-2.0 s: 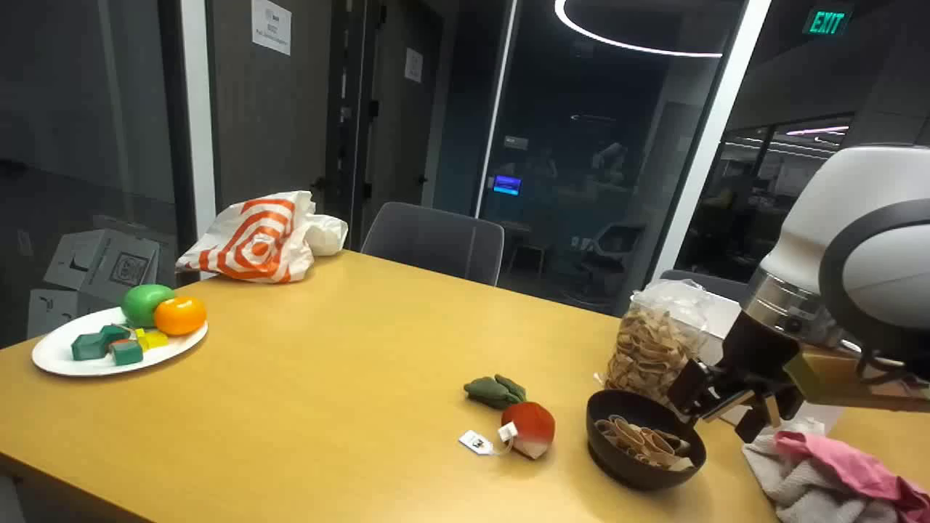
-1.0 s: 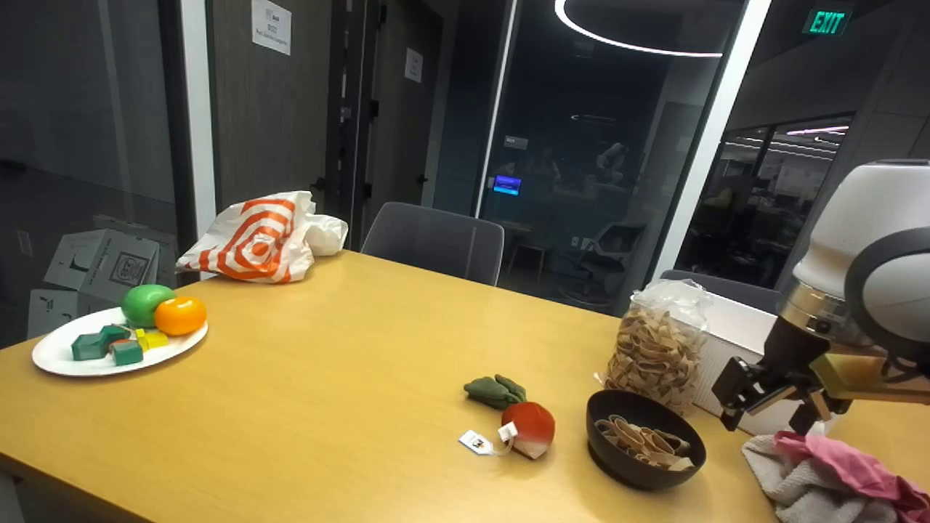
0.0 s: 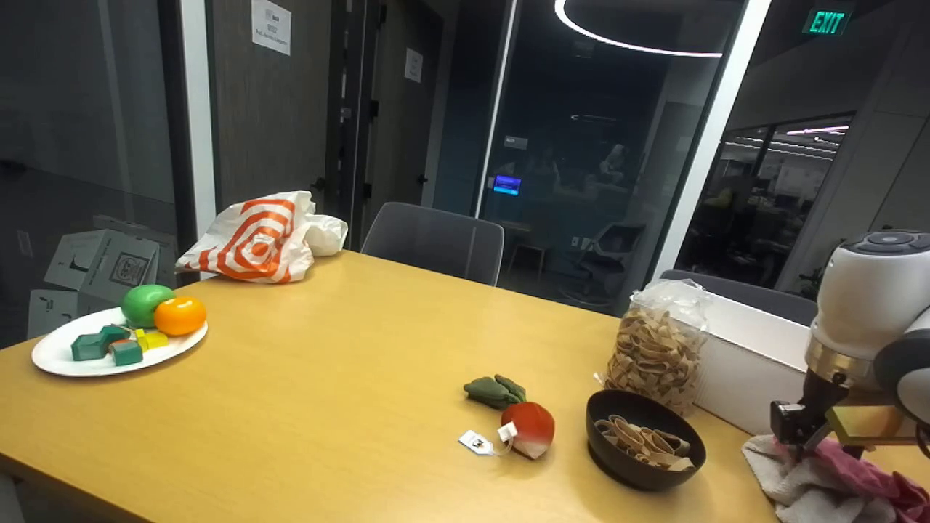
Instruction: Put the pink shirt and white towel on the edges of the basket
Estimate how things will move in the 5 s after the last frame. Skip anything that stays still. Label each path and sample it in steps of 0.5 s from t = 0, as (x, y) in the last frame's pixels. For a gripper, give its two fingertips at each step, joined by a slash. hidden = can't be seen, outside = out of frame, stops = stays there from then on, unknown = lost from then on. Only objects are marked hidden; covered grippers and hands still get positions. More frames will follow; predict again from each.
pink shirt: (866, 479) (864, 476) (871, 470) (911, 483) (914, 470) (911, 434) (870, 373) (831, 385) (852, 402) stops
gripper: (849, 456)/(794, 456) (824, 456)/(809, 455) (853, 423)/(845, 422) outside outside outside (890, 249)/(882, 249) (820, 250)/(782, 253) (830, 262)/(765, 262) (854, 319)/(781, 314) (903, 434)/(818, 425)

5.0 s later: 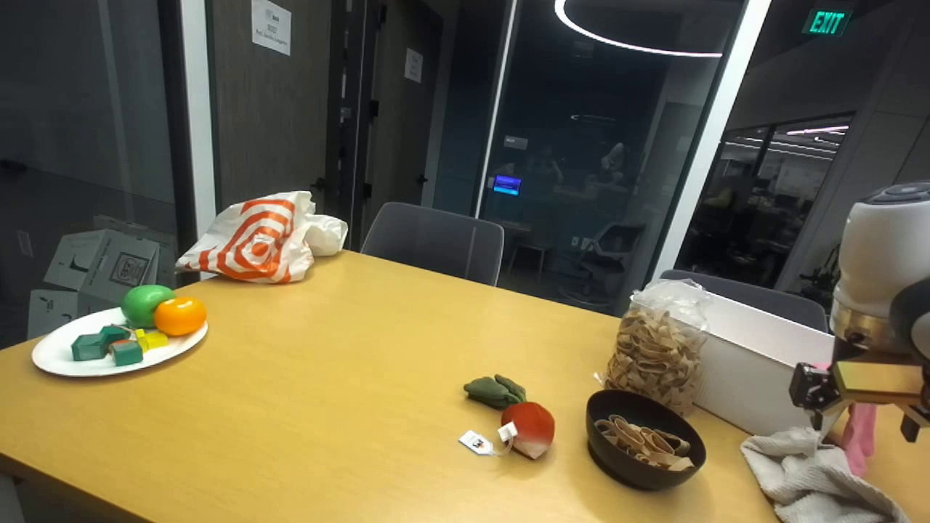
white towel: (814, 484) (814, 484) (814, 484) (811, 485) (809, 486) (811, 482) (824, 462) (821, 416) (796, 378) (782, 369) (764, 385)
gripper: (903, 434)/(818, 425) outside/(849, 483) (897, 522)/(810, 487) (880, 522)/(805, 495) (840, 514)/(813, 503) (826, 487)/(817, 483) (865, 424)/(854, 420) (866, 364)/(855, 361) (838, 316)/(829, 315) (837, 287)/(829, 287) (841, 316)/(802, 319)

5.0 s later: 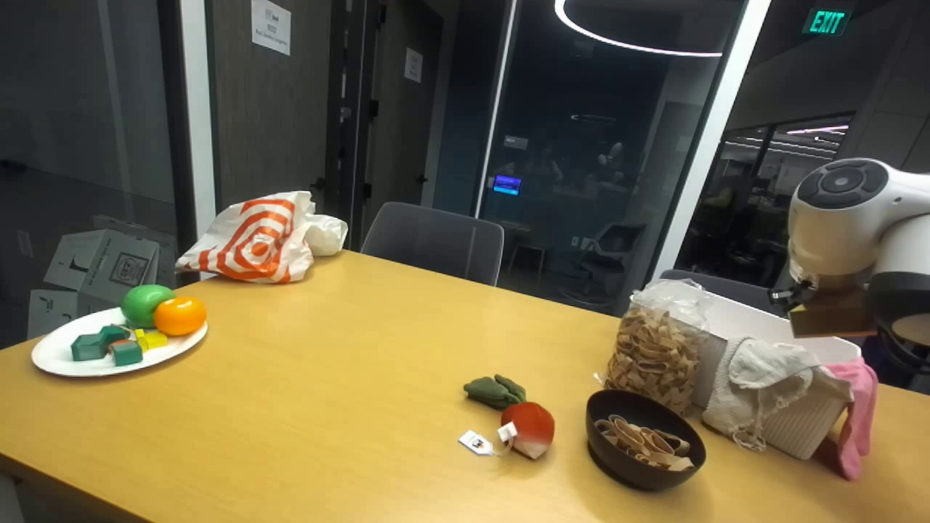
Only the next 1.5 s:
gripper: (841, 316)/(802, 319) (846, 322)/(780, 324) (843, 304)/(773, 302) (923, 299)/(835, 298)

